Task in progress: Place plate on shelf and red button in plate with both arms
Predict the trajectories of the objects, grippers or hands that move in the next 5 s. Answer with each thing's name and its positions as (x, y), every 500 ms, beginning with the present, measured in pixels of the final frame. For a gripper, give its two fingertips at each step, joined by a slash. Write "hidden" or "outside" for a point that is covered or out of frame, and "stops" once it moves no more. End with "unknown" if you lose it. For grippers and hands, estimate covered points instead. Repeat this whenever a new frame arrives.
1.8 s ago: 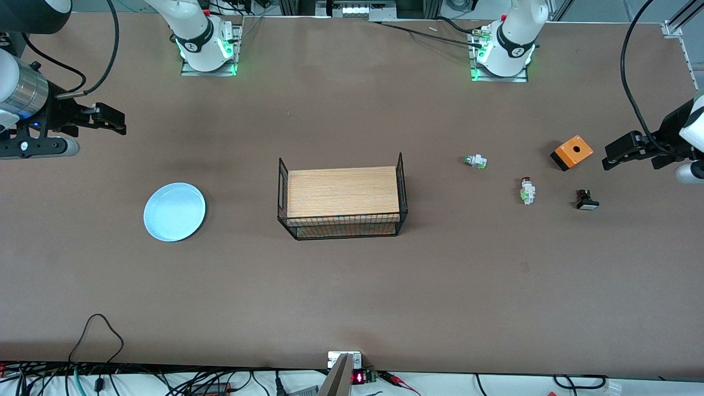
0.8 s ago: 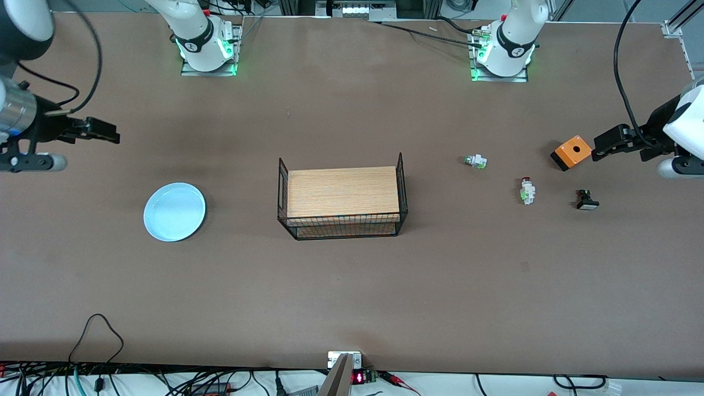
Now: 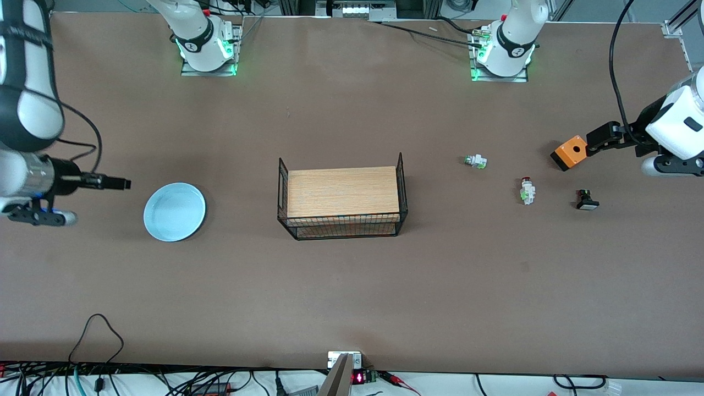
light blue plate: (175, 212) (175, 212) (175, 212) (175, 212) (175, 212) (174, 213) (172, 217) (167, 216) (155, 203) (161, 186) (197, 175)
robot's left gripper: (588, 152)/(634, 153) (588, 153)/(634, 154) (588, 154)/(634, 154) (588, 154)/(633, 154) (588, 154)/(633, 154) (588, 154)/(633, 154) (587, 154)/(632, 154) (583, 155)/(628, 157) (571, 160)/(614, 161) (553, 180)/(592, 181) (546, 188)/(580, 189)
robot's right gripper: (95, 180)/(127, 183) (117, 208)/(145, 213) (129, 218)/(156, 222) (133, 225)/(159, 227) (137, 225)/(159, 226) (140, 224)/(153, 225) (145, 218)/(146, 218) (139, 213)/(140, 213) (121, 202)/(121, 202) (120, 180)/(121, 180) (153, 162)/(154, 163)

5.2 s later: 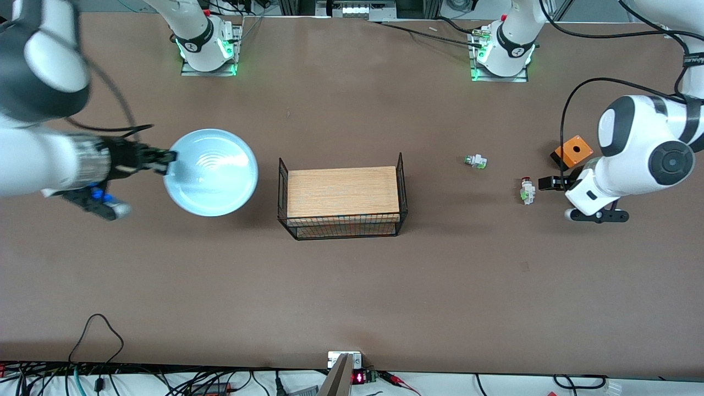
light blue plate: (211, 173) (245, 166) (282, 158) (310, 158) (329, 166) (341, 176) (343, 178) (344, 181) stops
red button with white-green body: (527, 191) (527, 191) (527, 191) (527, 191) (526, 191) (536, 194) (560, 194) (570, 193) (557, 187) (531, 178) (481, 158)
robot's left gripper: (542, 187)/(575, 188) (528, 185)/(558, 186) (517, 188)/(545, 189) (512, 190)/(539, 192) (518, 191)/(528, 192) (530, 192)/(540, 193) (554, 191)/(566, 192) (564, 191)/(577, 192) (548, 184)/(562, 187) (524, 175)/(538, 179) (481, 156)/(495, 158)
robot's right gripper: (174, 155)/(175, 155) (214, 146)/(215, 146) (245, 137)/(246, 137) (289, 138)/(290, 139) (301, 147)/(302, 147) (311, 157)/(312, 157) (312, 162)/(313, 162) (315, 166)/(316, 166) (314, 168)/(317, 170) (308, 170)/(318, 175) (317, 173)/(333, 182)

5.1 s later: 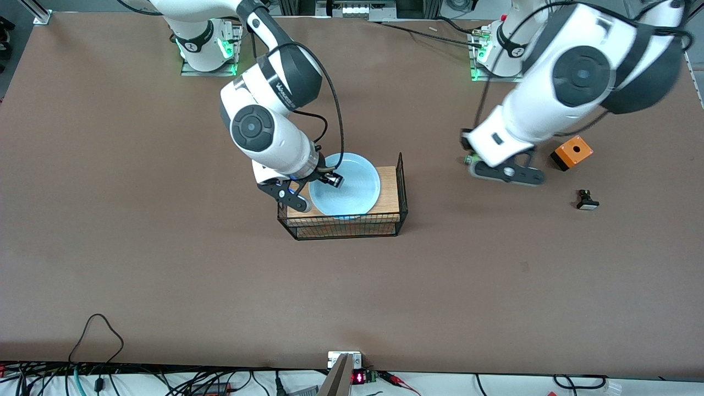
red button with white-green body: (472, 154) hidden hidden hidden hidden hidden hidden hidden hidden (349, 179) (349, 179)
robot's left gripper: (472, 152)/(486, 154) (413, 132)/(426, 134) (379, 146)/(392, 148) (359, 160)/(372, 161) (342, 163)/(355, 164) (342, 178)/(354, 179) (338, 179)/(356, 180) (337, 173)/(373, 175) (436, 178)/(477, 175) (565, 196)/(611, 192) (606, 184)/(652, 184)
robot's right gripper: (318, 173)/(335, 183) (288, 183)/(316, 196) (212, 188)/(246, 196) (153, 179)/(194, 180) (98, 167)/(142, 167) (91, 158)/(135, 157) (89, 153)/(132, 152) (77, 151)/(120, 152) stops

